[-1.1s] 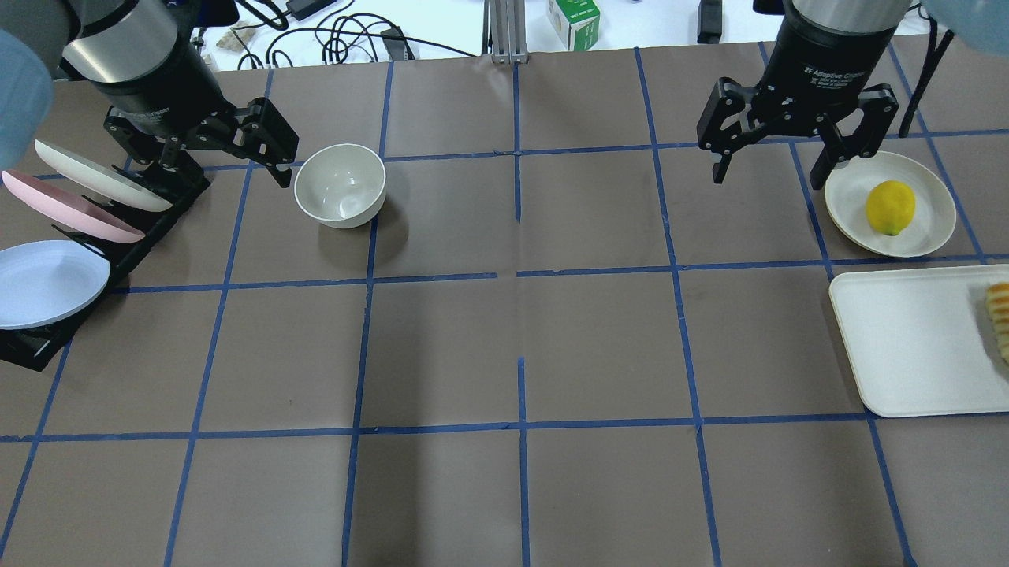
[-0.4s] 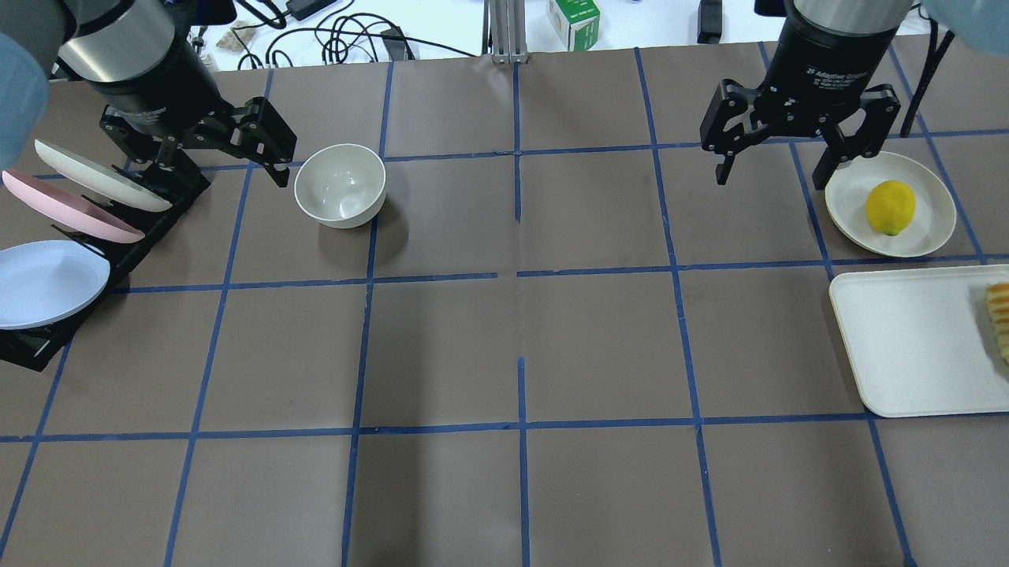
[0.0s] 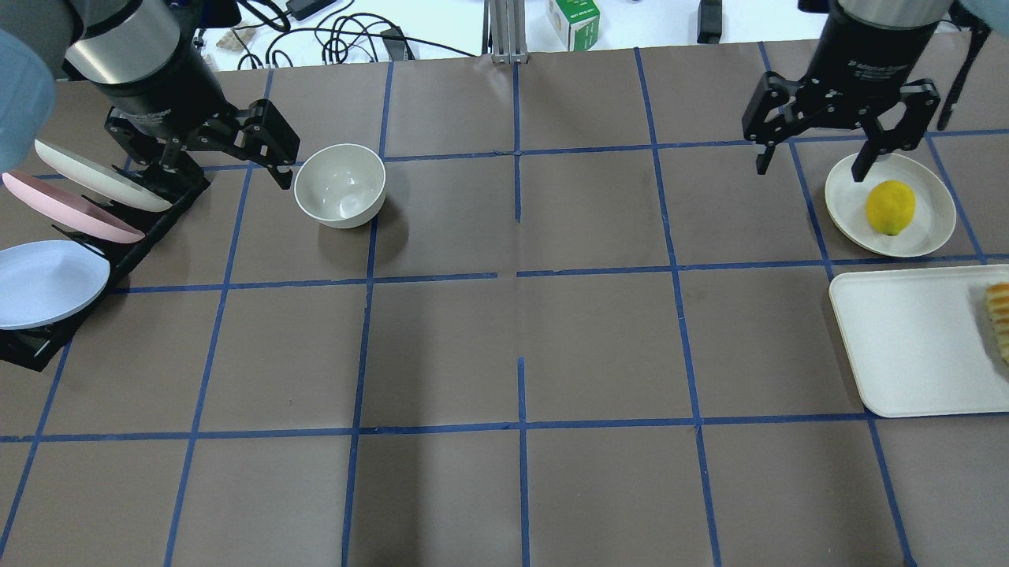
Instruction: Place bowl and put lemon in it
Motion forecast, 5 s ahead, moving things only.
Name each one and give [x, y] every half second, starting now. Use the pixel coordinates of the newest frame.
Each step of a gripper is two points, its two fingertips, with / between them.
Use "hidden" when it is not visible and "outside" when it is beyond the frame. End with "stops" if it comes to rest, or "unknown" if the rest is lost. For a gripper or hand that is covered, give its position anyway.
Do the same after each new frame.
white bowl: [341, 186] [341, 186] [341, 186] [341, 186] [341, 186] [341, 186] [341, 186] [341, 183] [406, 176] [471, 211] [523, 248]
yellow lemon: [891, 206] [891, 206] [891, 206] [891, 206] [891, 206] [901, 200] [918, 189] [903, 173] [877, 168] [808, 177] [727, 188]
robot's left gripper: [206, 182]/[286, 182] [244, 162]/[314, 162] [262, 145]/[317, 143] [274, 160]/[323, 158] [279, 181]/[326, 179] [288, 198]/[331, 196] [299, 195]/[320, 195] [307, 189]/[307, 189] [361, 180]/[361, 180] [471, 226]/[471, 226] [480, 258]/[480, 258]
robot's right gripper: [768, 169]/[856, 176] [863, 151]/[940, 156] [885, 169]/[952, 171] [875, 181]/[936, 182] [860, 200]/[915, 202] [877, 198]/[915, 199] [894, 186]/[936, 187] [873, 171]/[916, 171] [849, 165]/[894, 166] [766, 167]/[811, 168] [702, 186]/[746, 191]

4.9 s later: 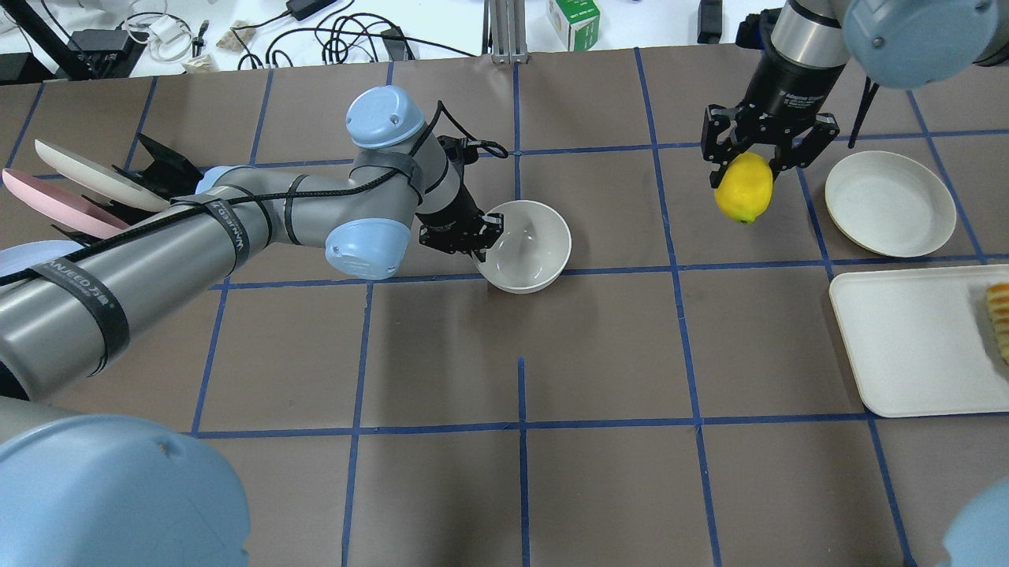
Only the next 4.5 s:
yellow lemon: [744, 187] [649, 192] [563, 213] [527, 238] [523, 248] stops
robot's left gripper: [481, 256]/[481, 256] [453, 244]/[481, 240] [354, 186]/[416, 180] [269, 169]/[341, 167] [249, 170]/[324, 167] [243, 164]/[318, 157] [230, 168]/[306, 161] [229, 169]/[305, 161] [228, 168]/[305, 161] [220, 167]/[298, 161]
robot's right gripper: [715, 185]/[759, 189] [624, 188]/[666, 193] [539, 208]/[578, 211] [510, 233]/[546, 235] [507, 245]/[542, 246] [499, 232]/[550, 235] [544, 186]/[608, 193] [681, 142]/[758, 157] [724, 167]/[812, 179] [728, 180]/[818, 191]

